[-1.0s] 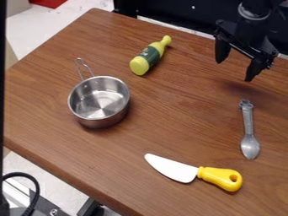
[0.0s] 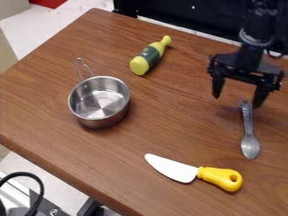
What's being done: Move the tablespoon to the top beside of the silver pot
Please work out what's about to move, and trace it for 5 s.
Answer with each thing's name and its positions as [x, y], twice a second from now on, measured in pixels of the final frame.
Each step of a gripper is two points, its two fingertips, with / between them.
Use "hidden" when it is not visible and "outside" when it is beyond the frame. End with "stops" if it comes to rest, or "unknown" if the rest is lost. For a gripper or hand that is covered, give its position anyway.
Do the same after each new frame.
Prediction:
grey spoon: [249, 131] [249, 131] [249, 131] [249, 131] [249, 131] [245, 131] [244, 131] [233, 120] [200, 85] [148, 47] [115, 36]
black robot gripper: [216, 97]/[256, 107] [228, 118]/[269, 125] [230, 118]/[272, 121] [226, 118]/[266, 120] [226, 118]/[264, 120] [236, 120]/[250, 121] [238, 120]/[248, 120] [227, 109]/[237, 110] [197, 76]/[207, 77] [146, 38]/[155, 38] [114, 27]/[123, 27]

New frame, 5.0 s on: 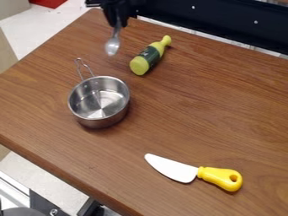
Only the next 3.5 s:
grey spoon: [115, 36] [104, 44] [97, 52] [97, 67] [99, 68] stops
black robot gripper: [114, 27]/[123, 27] [102, 36]/[111, 37] [95, 44]/[104, 44] [93, 60]/[103, 60] [89, 60]/[107, 60] [84, 59]/[112, 58] [86, 47]/[117, 46] [99, 43]/[126, 48]

